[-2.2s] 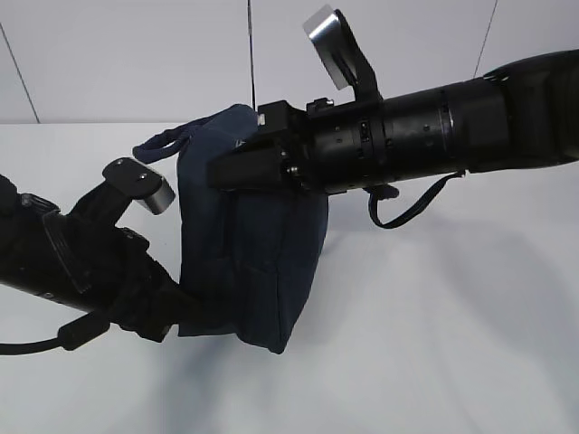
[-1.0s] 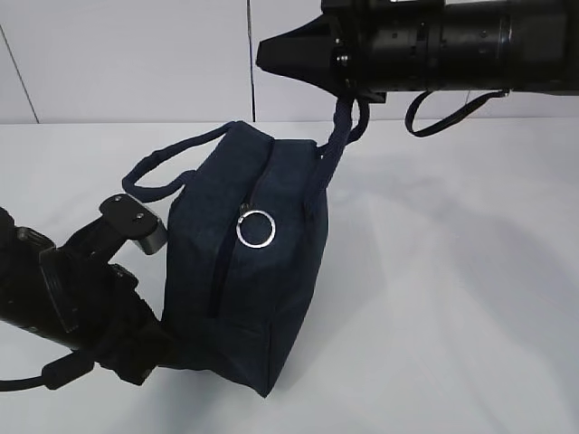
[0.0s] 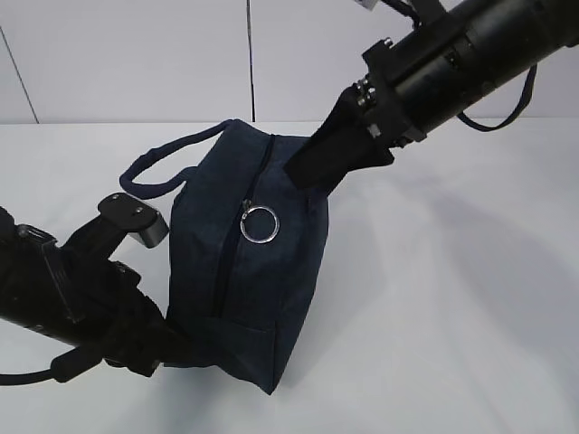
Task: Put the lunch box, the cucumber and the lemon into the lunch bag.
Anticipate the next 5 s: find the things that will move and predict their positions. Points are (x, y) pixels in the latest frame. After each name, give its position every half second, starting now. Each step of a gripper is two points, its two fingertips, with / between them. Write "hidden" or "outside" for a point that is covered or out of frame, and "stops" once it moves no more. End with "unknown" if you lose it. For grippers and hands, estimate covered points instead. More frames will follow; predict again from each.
navy blue lunch bag: (246, 251) (247, 250) (250, 250) (251, 251) (250, 251) (250, 251) (256, 255) (256, 255) (253, 250) (255, 251) (259, 256)
robot's right gripper: (287, 177)/(297, 166) (266, 204)/(277, 186) (262, 226)/(274, 210) (268, 249)/(278, 235) (269, 248)/(276, 237) (262, 256)/(271, 244) (252, 274)/(262, 265) (259, 270)/(259, 270) (261, 254)/(266, 248) (251, 258)/(268, 244) (249, 275)/(266, 264)

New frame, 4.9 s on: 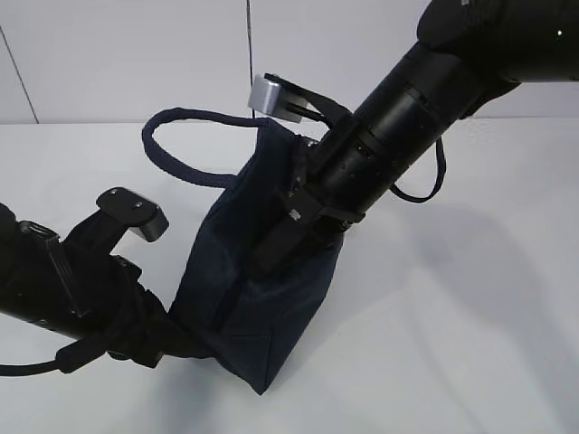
navy blue lunch bag: (259, 255) (263, 259) (261, 256) (258, 250) (259, 250) (260, 250) (264, 253) (270, 260) (265, 251) (262, 248) (260, 246)
robot's right gripper: (248, 272)/(266, 260) (263, 277)/(263, 277) (276, 235)/(276, 235) (274, 228)/(279, 224) (266, 236)/(292, 223) (267, 244)/(297, 235) (250, 271)/(282, 260) (284, 288)/(284, 288) (304, 243)/(304, 243) (313, 209)/(313, 209) (303, 181)/(303, 181)

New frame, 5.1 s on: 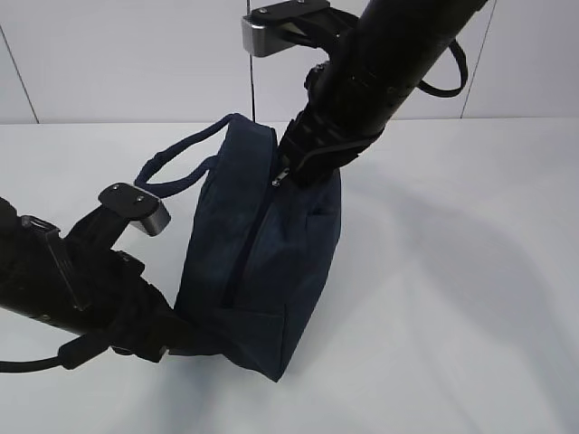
navy blue lunch bag: (260, 246) (262, 246) (261, 252) (264, 255) stops
robot's left gripper: (198, 342)/(199, 343) (200, 347)/(200, 348) (200, 360)/(200, 361) (198, 366)/(199, 367) (194, 363)/(204, 376) (173, 303)/(191, 319) (136, 132)/(161, 136) (203, 145)/(225, 143) (249, 161)/(273, 159) (265, 180)/(283, 178) (270, 200)/(271, 200)
robot's right gripper: (301, 176)/(301, 176) (305, 140)/(305, 140) (311, 121)/(311, 121) (316, 125)/(316, 125) (316, 129)/(316, 129) (318, 131)/(318, 131) stops

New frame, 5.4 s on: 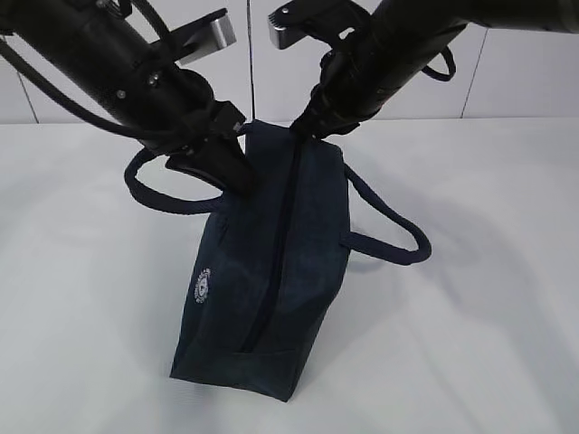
navy blue lunch bag: (265, 259) (250, 234) (235, 208) (230, 195) (238, 196) (247, 197) (232, 225) (210, 260) (193, 284) (177, 307) (178, 307)
robot's left gripper: (258, 196)/(259, 196) (242, 187)/(243, 187) (228, 148)/(229, 149) (204, 105)/(205, 105) (196, 96)/(197, 96) (212, 132)/(213, 132) (234, 140)/(235, 140) (252, 103)/(252, 103) (253, 97)/(253, 97) (220, 21)/(220, 21) outside
robot's right gripper: (319, 128)/(319, 128) (320, 110)/(320, 110) (322, 102)/(322, 102) (320, 94)/(320, 94) (314, 109)/(314, 109) (320, 99)/(322, 98) (311, 77)/(315, 76) (300, 79)/(321, 68) (354, 5)/outside outside outside

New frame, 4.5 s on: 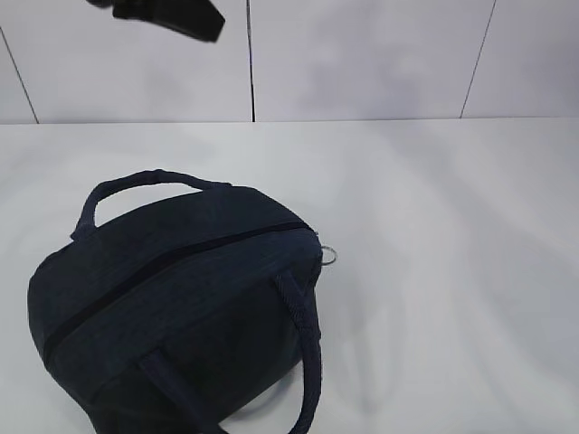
robot's left gripper: (222, 29)/(222, 29) outside outside stops

